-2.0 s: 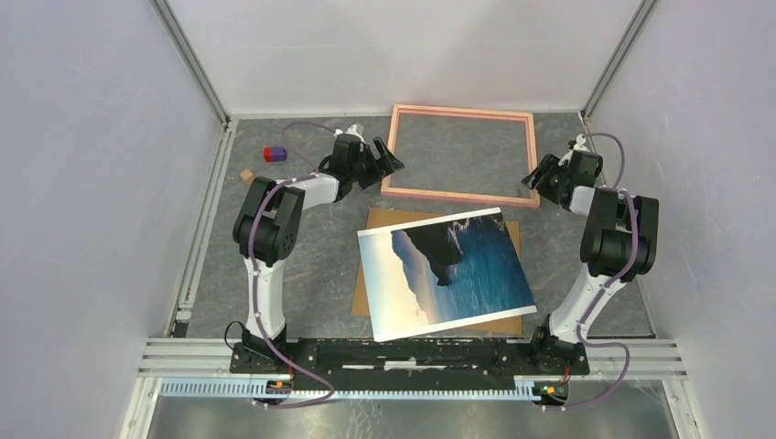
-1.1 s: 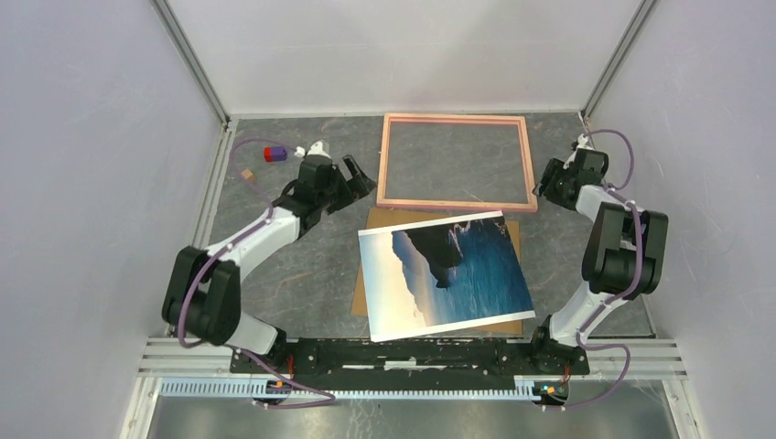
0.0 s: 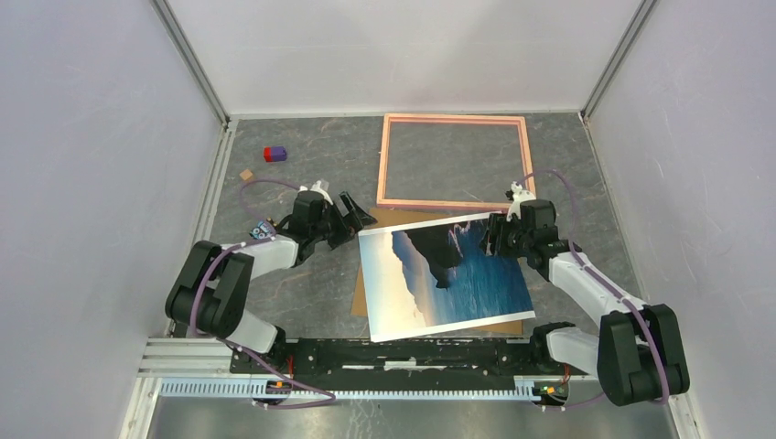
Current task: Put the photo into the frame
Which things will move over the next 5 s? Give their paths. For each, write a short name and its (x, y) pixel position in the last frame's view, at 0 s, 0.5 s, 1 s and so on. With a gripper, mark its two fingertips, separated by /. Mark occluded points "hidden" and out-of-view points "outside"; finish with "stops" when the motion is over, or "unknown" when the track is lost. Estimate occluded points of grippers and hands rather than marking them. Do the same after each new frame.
robot's left gripper: (355, 235)/(375, 221) (358, 236)/(375, 220) (359, 235)/(367, 218) (363, 230)/(370, 217) (369, 232)/(373, 225) (371, 229)/(371, 229) (370, 226)/(370, 226) (368, 222)/(368, 222) (365, 220)/(365, 220) stops
robot's right gripper: (480, 244)/(499, 244) (484, 248)/(503, 249) (483, 245)/(502, 246) (482, 243)/(500, 244) (482, 243)/(501, 243) (463, 250)/(484, 243) (370, 301)/(391, 279) (355, 304)/(376, 289) (372, 296)/(386, 287) (384, 294)/(385, 293) (375, 295)/(387, 288)

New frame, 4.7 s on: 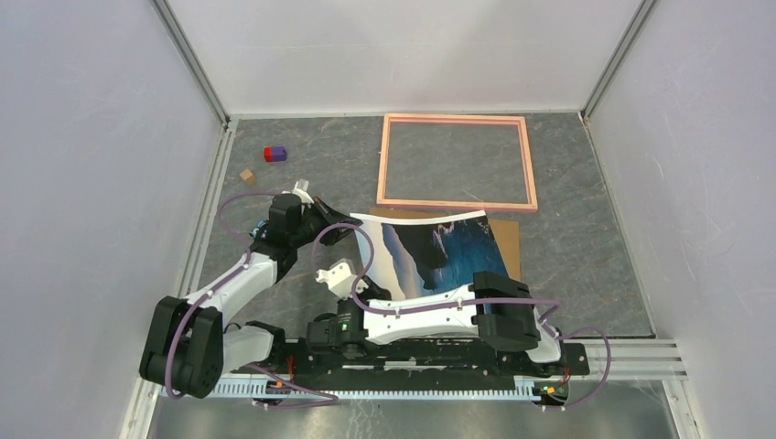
seascape photo: (430, 269) (430, 269) (428, 269) (414, 224) (385, 147) (400, 128) (449, 162) (449, 163) (458, 158) stops
robot's left gripper: (360, 222)/(360, 222) (360, 222)/(360, 222) (357, 224)/(360, 220) (325, 192)/(340, 178) (302, 165)/(319, 152) (343, 131)/(362, 114) (367, 133)/(388, 118) (364, 156)/(384, 141) (367, 162)/(385, 146) stops
robot's right gripper: (381, 295)/(388, 290) (373, 296)/(385, 289) (378, 293)/(378, 293) (398, 264)/(398, 264) (343, 148)/(343, 148) (484, 139)/(484, 139) (504, 154)/(504, 154) (507, 167)/(507, 167) (514, 160)/(514, 160) (506, 163)/(506, 163) (505, 158)/(508, 160)

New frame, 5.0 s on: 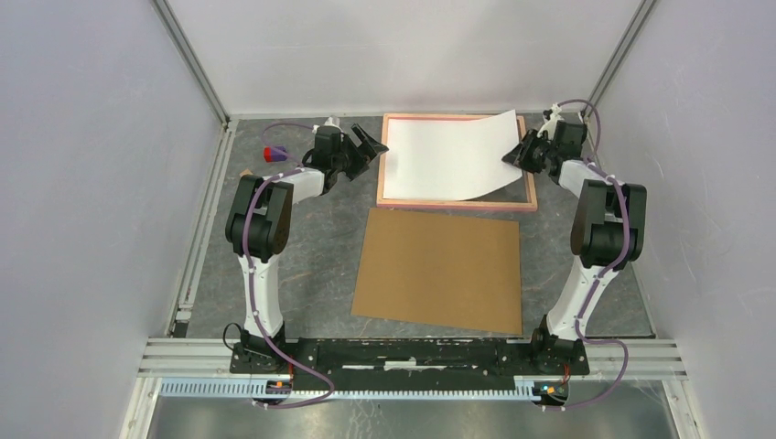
brown backing board: (440, 269) (440, 269) (440, 269) (440, 269) (440, 269) (440, 269) (440, 266) (441, 259) (445, 254) (455, 253) (449, 270)
robot's left gripper: (370, 166)/(387, 149) (369, 167)/(386, 150) (358, 186)/(375, 168) (340, 237)/(359, 218) (345, 257)/(363, 240) (356, 260)/(374, 243) (361, 261)/(375, 246) (363, 245)/(369, 236) (371, 236)/(373, 228) (382, 237)/(386, 228) (357, 252)/(374, 235)
robot's right gripper: (505, 158)/(510, 160) (531, 156)/(552, 162) (454, 160)/(475, 160) (457, 237)/(479, 234) (496, 255)/(521, 258) (495, 260)/(519, 262) (493, 254)/(516, 255) (490, 252)/(512, 254) (483, 250)/(503, 251) (481, 245)/(501, 246) (493, 253)/(517, 256)

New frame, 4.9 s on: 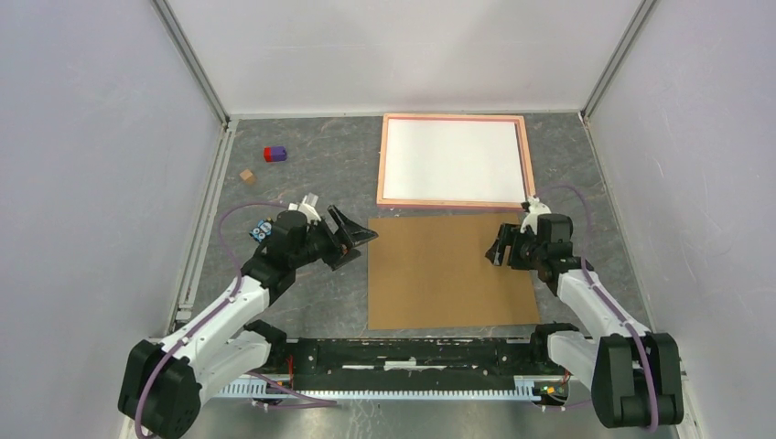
brown backing board: (449, 270) (449, 270) (446, 269) (448, 262) (444, 250) (436, 254) (386, 232) (334, 209) (295, 190) (304, 198) (313, 206)
robot's left gripper: (360, 251)/(376, 234) (353, 268)/(374, 252) (359, 275)/(381, 258) (369, 270)/(384, 255) (385, 237)/(389, 229) (376, 245)/(377, 244) (367, 237)/(367, 237) (271, 190)/(271, 190) (271, 170)/(271, 170) stops
robot's right gripper: (487, 253)/(510, 255) (508, 256)/(531, 262) (499, 251)/(519, 255) (501, 248)/(521, 251) (493, 249)/(511, 252) (485, 254)/(505, 255) (468, 249)/(495, 242) (453, 254)/(480, 243) (352, 280)/(374, 250) (295, 267)/(322, 244) (308, 250)/(315, 247)

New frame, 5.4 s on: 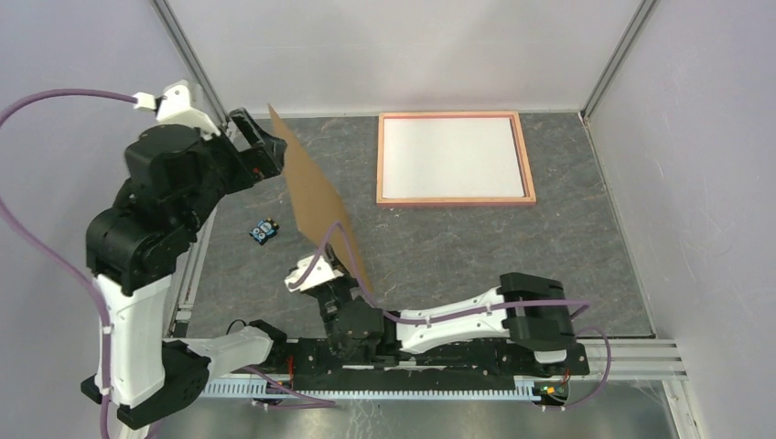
brown backing board: (321, 213) (367, 185) (419, 155) (438, 146) (444, 141) (447, 137) (440, 140) (432, 142) (433, 147) (436, 151) (443, 152)
robot's left gripper: (242, 156)/(283, 140) (259, 152)/(296, 138) (324, 152)/(357, 138) (354, 167)/(369, 148) (384, 186)/(387, 172) (397, 173)/(397, 170) (384, 158)/(384, 158) (380, 161)/(380, 161) (378, 164)/(378, 164) (378, 169)/(378, 169) (387, 169)/(389, 163)
robot's right gripper: (325, 240)/(325, 240) (398, 179)/(398, 179) (459, 162)/(459, 162) (485, 155)/(485, 155) (495, 152)/(495, 152) (496, 151)/(496, 151) (482, 136)/(485, 147) (500, 138)/(502, 148) (503, 148)/(503, 156) (501, 162)/(501, 163) (513, 165)/(513, 165)

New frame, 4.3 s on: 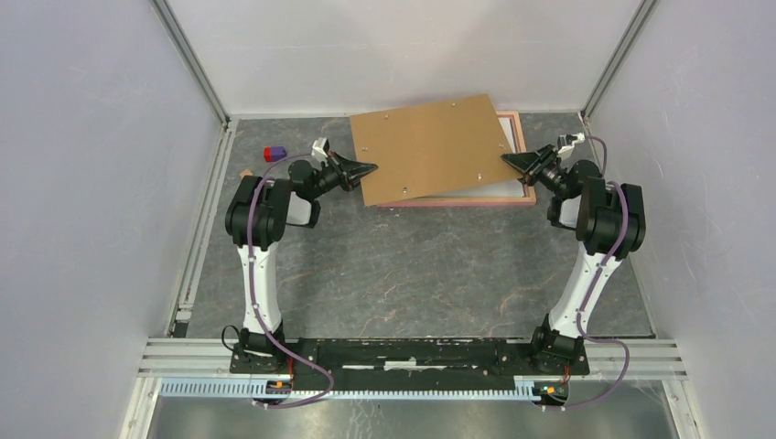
brown backing board: (434, 150) (441, 151) (448, 152) (452, 154) (451, 155) (453, 154) (455, 154) (456, 151) (451, 150) stops
robot's left gripper: (378, 167)/(378, 167) (382, 171)/(383, 166) (387, 171)/(393, 160) (380, 172)/(390, 160) (367, 180)/(380, 168) (367, 180)/(378, 170) (367, 180)/(378, 171) (370, 181)/(380, 172) stops
robot's right gripper: (501, 157)/(501, 161) (506, 164)/(506, 164) (517, 165)/(517, 165) (517, 168)/(517, 168) (516, 171)/(516, 171) (519, 170)/(519, 170) (520, 169)/(520, 169) (521, 165)/(521, 165) (512, 164)/(512, 164) (508, 166)/(514, 173) (521, 157)/(537, 164)

